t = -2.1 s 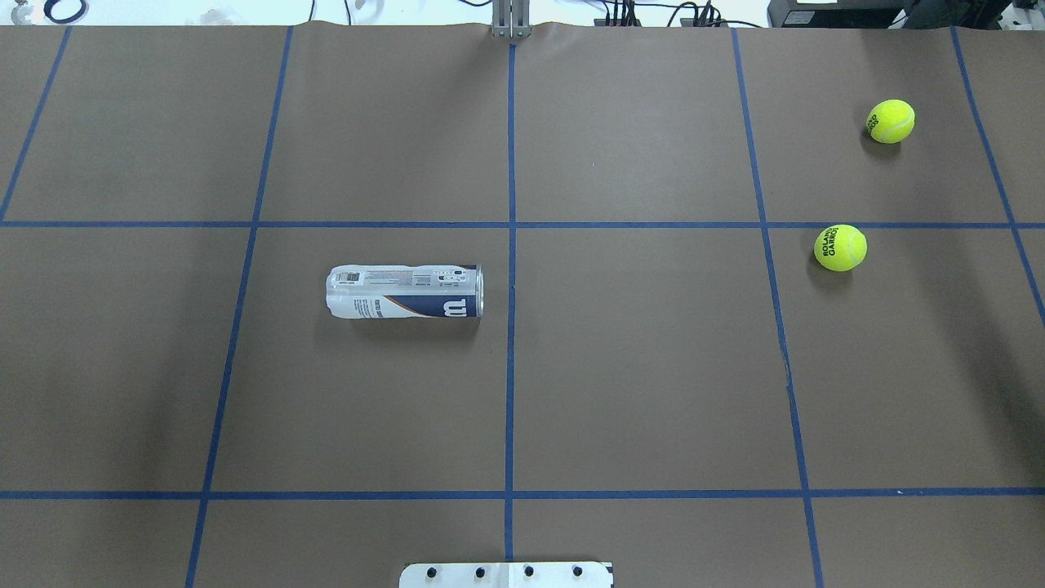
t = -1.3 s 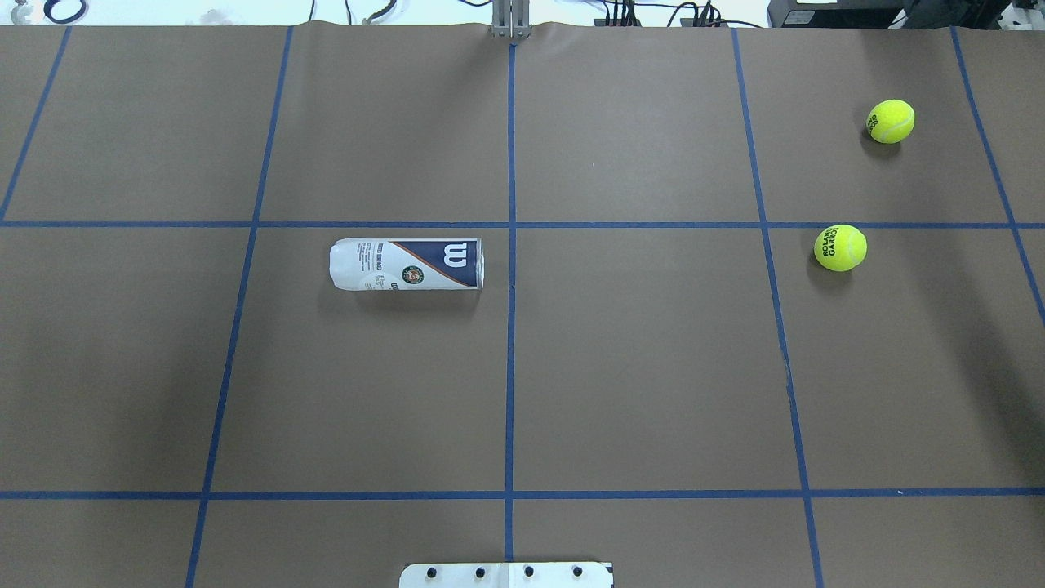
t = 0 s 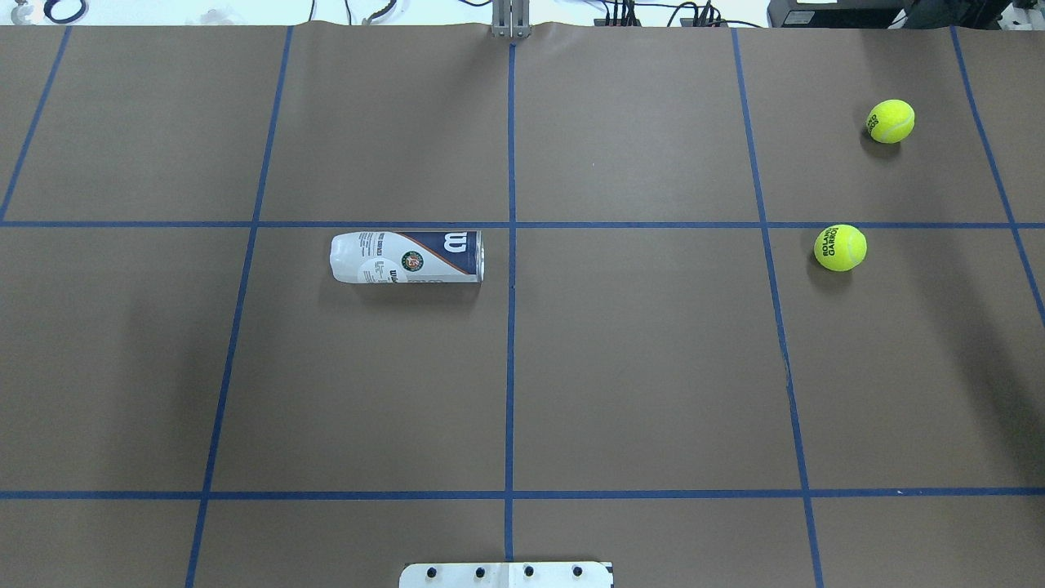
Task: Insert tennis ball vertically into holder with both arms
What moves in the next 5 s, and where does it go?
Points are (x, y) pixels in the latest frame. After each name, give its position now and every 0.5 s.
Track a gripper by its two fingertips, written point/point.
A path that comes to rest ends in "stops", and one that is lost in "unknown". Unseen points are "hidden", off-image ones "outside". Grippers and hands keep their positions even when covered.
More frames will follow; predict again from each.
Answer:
robot's left gripper: outside outside outside/(216, 32) (333, 59)/(345, 123) (428, 159)/(431, 223) (453, 198)/(453, 260) (461, 219)/(461, 279) (465, 228)/(464, 286) (468, 233)/(468, 290) (469, 237)/(469, 291) (471, 241)/(471, 287)

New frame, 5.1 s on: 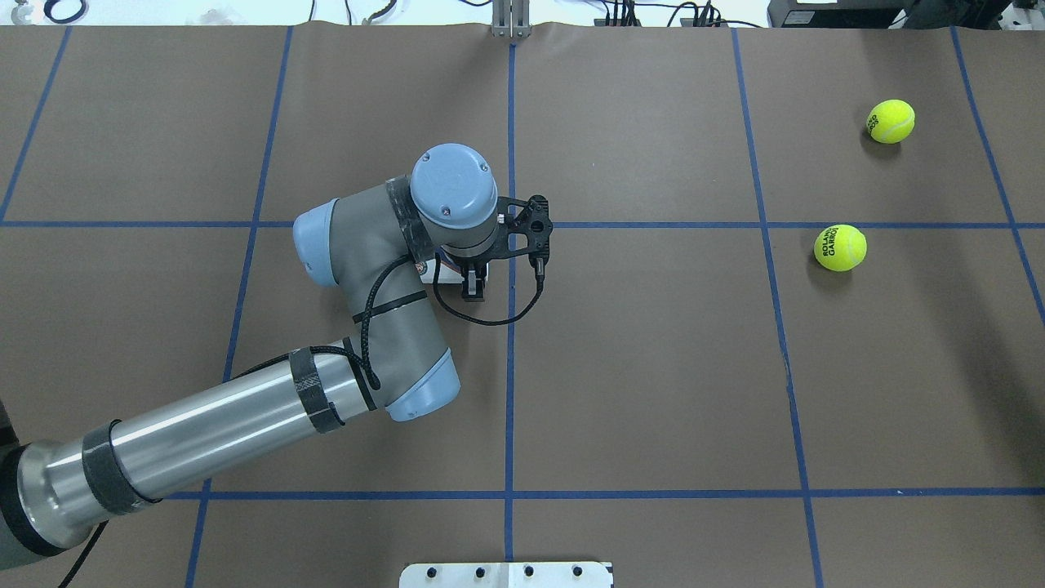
white and blue tennis ball can: (411, 258) (453, 221) (519, 204) (556, 186) (539, 163) (521, 191) (519, 218) (523, 236) (521, 238) (524, 241) (527, 245)
robot's left gripper: (475, 239)/(475, 284) (513, 189)/(517, 240) (576, 154)/(593, 209) (587, 117)/(616, 169) (535, 96)/(566, 142) (517, 130)/(546, 174) (515, 160)/(544, 204) (513, 173)/(544, 220) (505, 177)/(538, 228) (515, 196)/(547, 247) (519, 201)/(551, 253)
robot's right gripper: outside outside outside outside outside outside outside outside outside outside (1043, 196)/outside

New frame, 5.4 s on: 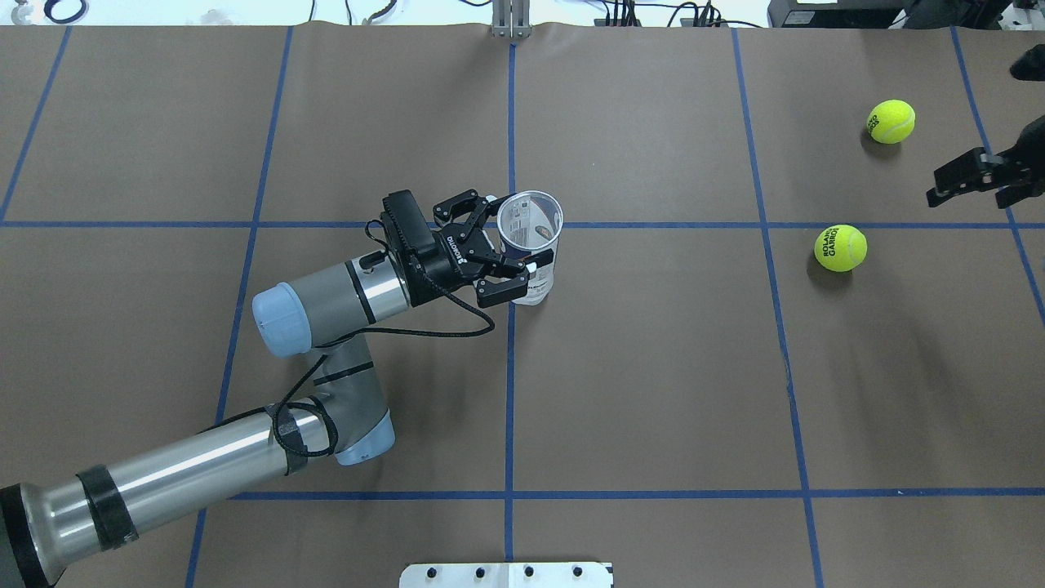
yellow tennis ball: (839, 248) (839, 248) (839, 248) (835, 241) (826, 228) (784, 191) (694, 161) (597, 158) (551, 184) (538, 204) (537, 255)
robot's right gripper: (928, 202)/(992, 203) (832, 234)/(895, 232) (810, 249)/(872, 242) (815, 258)/(860, 251) (800, 238)/(845, 234) (750, 196)/(795, 201) (657, 158)/(708, 174) (562, 158)/(617, 175) (520, 184)/(574, 198) (510, 201)/(566, 213) (493, 195)/(571, 212)

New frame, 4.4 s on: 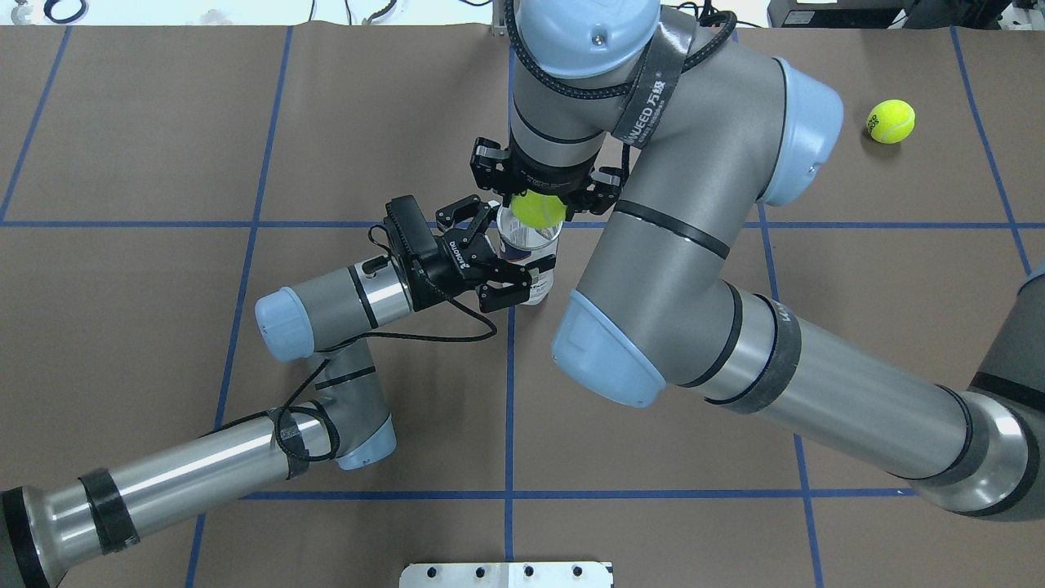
yellow tennis ball: (539, 203) (537, 246) (537, 279) stops
yellow tennis ball: (890, 121) (890, 121) (890, 121) (890, 121) hidden (890, 121) (890, 121) (890, 120) (890, 118) (855, 88) (805, 67)
robot's right gripper: (510, 201)/(566, 213) (494, 195)/(571, 212) (511, 185)/(588, 198) (635, 132)/(710, 130) (778, 76)/(841, 66) (862, 87)/(917, 72) (865, 114)/(917, 97) (857, 134)/(908, 116) (866, 133)/(904, 119) (829, 99)/(867, 92) (775, 78)/(816, 79)

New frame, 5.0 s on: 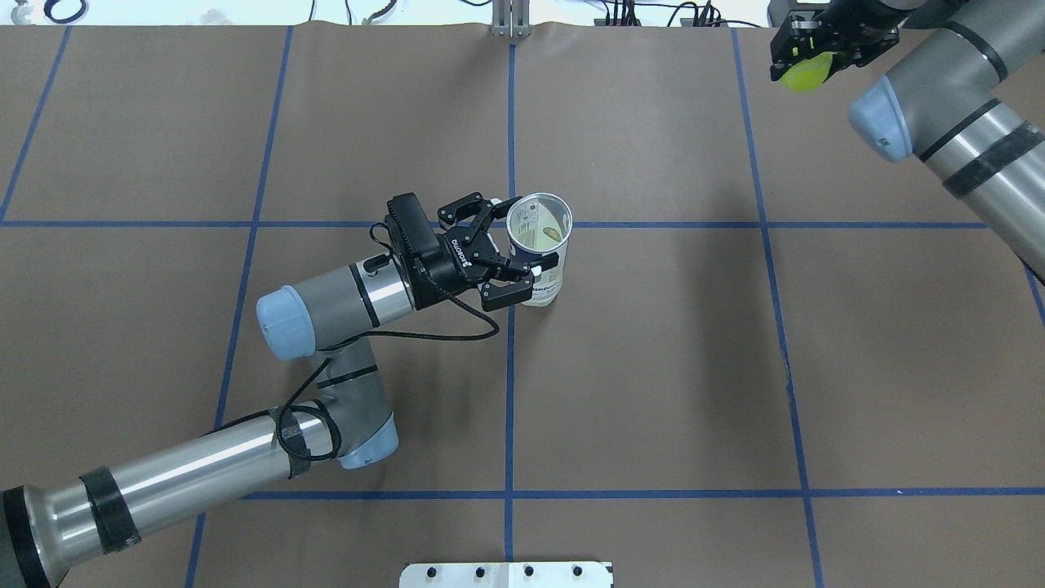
yellow tennis ball: (805, 67) (701, 124) (596, 182) (559, 203) (542, 242) (538, 253) stops
robot's left gripper: (524, 204)/(556, 256) (524, 205)/(556, 257) (524, 205)/(556, 256) (524, 205)/(556, 257) (524, 205)/(556, 257) (525, 204)/(557, 256) (528, 200)/(560, 252) (536, 180)/(570, 237) (476, 133)/(511, 187) (358, 74)/(396, 125) (197, 18)/(238, 60)
robot's right gripper: (774, 78)/(816, 79) (673, 123)/(722, 134) (559, 186)/(613, 199) (528, 202)/(583, 215) (510, 198)/(586, 214) (512, 192)/(590, 208) (626, 149)/(702, 151) (777, 114)/(847, 105) (930, 107)/(993, 92) outside outside

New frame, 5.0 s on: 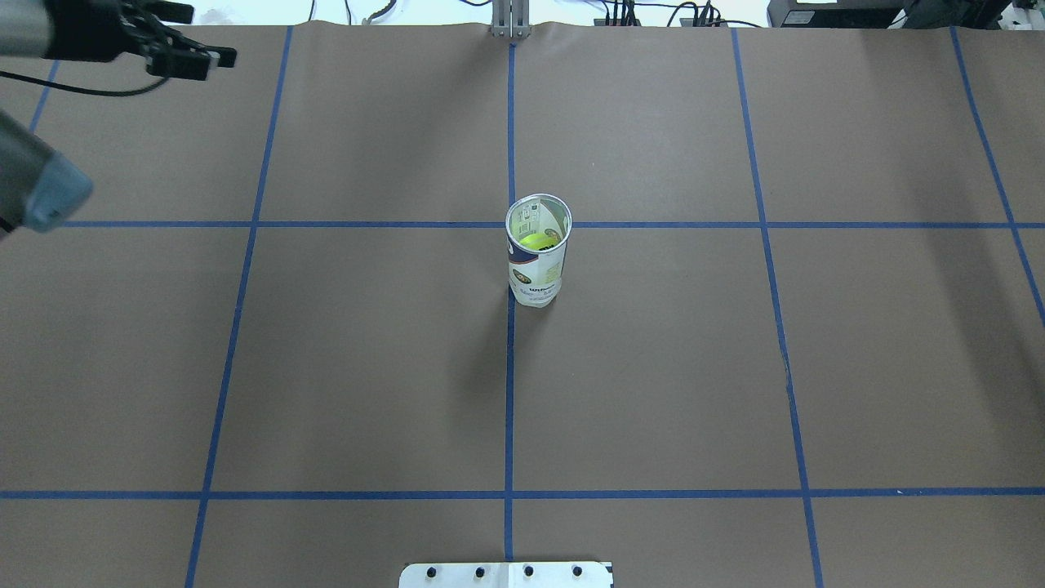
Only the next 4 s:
robot's left gripper: (195, 18)/(236, 60) outside/(2, 11) outside outside outside outside outside outside outside

